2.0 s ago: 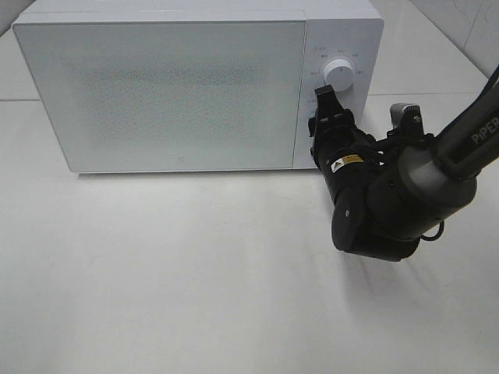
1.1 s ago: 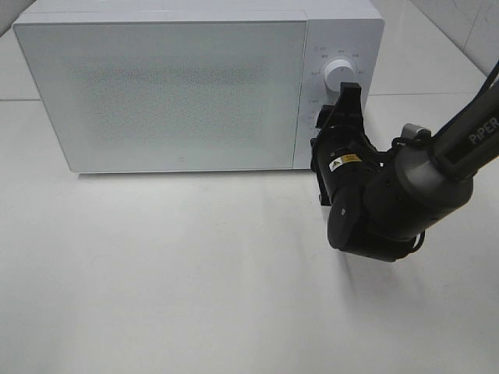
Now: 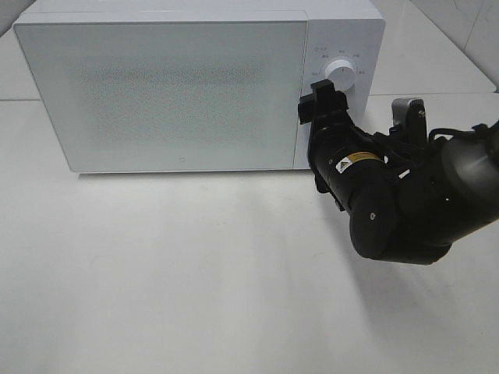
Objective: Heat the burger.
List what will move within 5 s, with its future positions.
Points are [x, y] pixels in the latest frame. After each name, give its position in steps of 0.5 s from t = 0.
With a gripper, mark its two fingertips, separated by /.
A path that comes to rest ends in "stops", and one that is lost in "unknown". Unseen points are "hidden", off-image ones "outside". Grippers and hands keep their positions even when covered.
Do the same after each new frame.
black robot gripper: [310, 109]/[331, 143] [294, 123]/[299, 153] [305, 136]/[288, 165] [339, 160]/[323, 188] [382, 181]/[365, 210] outside outside outside outside outside outside

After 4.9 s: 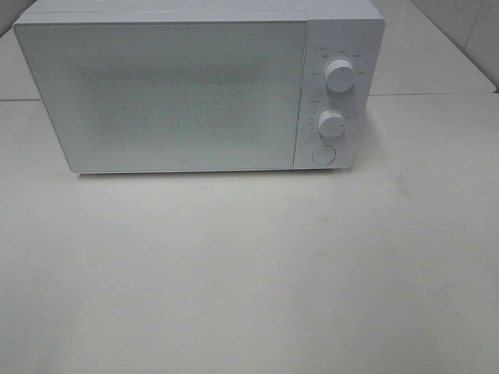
black robot gripper: outside outside [465, 95]/[482, 127] [428, 95]/[440, 133] [427, 121]/[428, 165] [383, 168]/[377, 210] [350, 196]/[338, 235] [350, 189]/[335, 222] [360, 184]/[366, 209] [370, 184]/[370, 204] [358, 182]/[358, 203]

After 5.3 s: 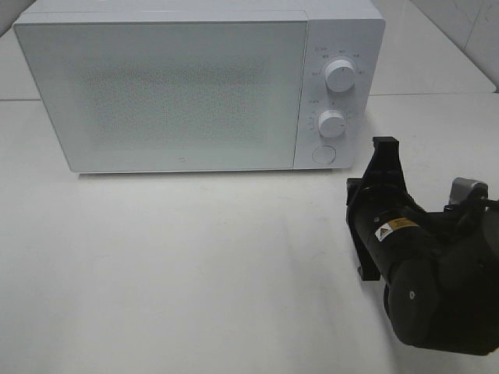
white microwave door: [167, 97] [167, 97] [167, 97] [167, 101] [156, 118] [128, 152] [117, 165] stops
black robot gripper: [351, 182]/[351, 203] [332, 161]/[331, 181] [324, 153]/[324, 165] [322, 151]/[322, 161] [321, 149]/[320, 158] [320, 149]/[319, 158] [323, 157]/[322, 167] [322, 168]/[324, 175] [321, 172]/[352, 199] [357, 186]/[406, 214] [367, 193]/[439, 218]

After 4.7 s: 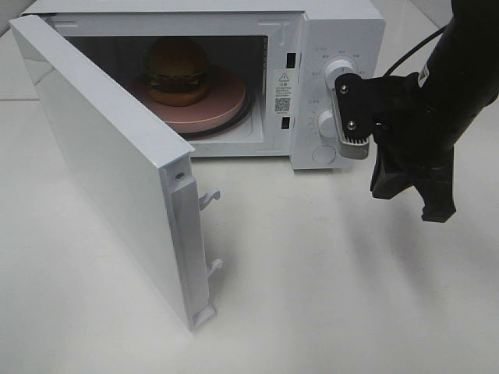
black robot gripper: [377, 194]/[434, 219] [358, 189]/[439, 216] [340, 173]/[429, 207] [320, 162]/[401, 195] [306, 163]/[372, 180] [284, 147]/[339, 169] [272, 150]/[318, 173] [259, 145]/[301, 166] [245, 144]/[283, 164] [232, 145]/[265, 165] [224, 152]/[253, 171]

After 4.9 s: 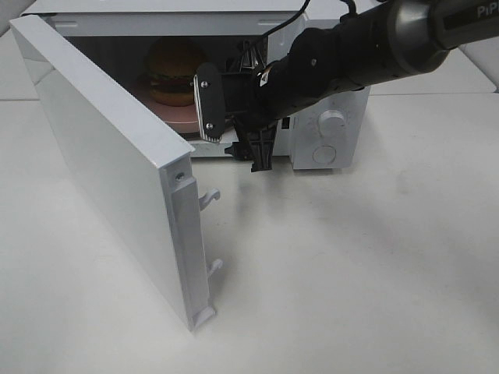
burger: [178, 72] [178, 72] [178, 72] [178, 72] [178, 72] [181, 71] [182, 73] [176, 82] [174, 88] [178, 87] [181, 87]
pink plate: [186, 99] [186, 99] [186, 99] [186, 99] [186, 99] [189, 99] [190, 101] [187, 110] [185, 118] [189, 117] [193, 117]
black robot gripper: [226, 151]/[256, 170] [218, 156]/[246, 173] [209, 147]/[234, 161] [205, 135]/[223, 151] [200, 123]/[213, 141] [200, 122]/[208, 137] [199, 126]/[206, 138] [203, 133]/[208, 146] [212, 139]/[217, 151] [220, 138]/[225, 151] [228, 138]/[233, 150]

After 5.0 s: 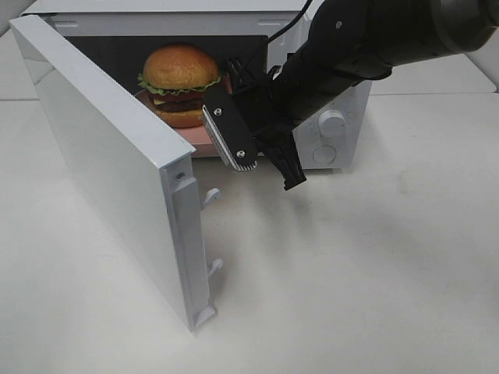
burger: [181, 87] [186, 91] [214, 105] [242, 108] [281, 106] [328, 118] [406, 126] [474, 120] hidden hidden hidden
pink plate: [193, 117] [199, 123] [228, 140] [254, 146] [294, 151] [351, 170] [429, 184] [483, 175] [497, 155] hidden hidden
black robot gripper: [228, 138]/[233, 150] [238, 145]/[242, 157] [264, 170]/[267, 185] [297, 183]/[300, 198] [333, 196]/[341, 213] [390, 226]/[398, 244] [464, 245]/[470, 266] outside outside outside outside

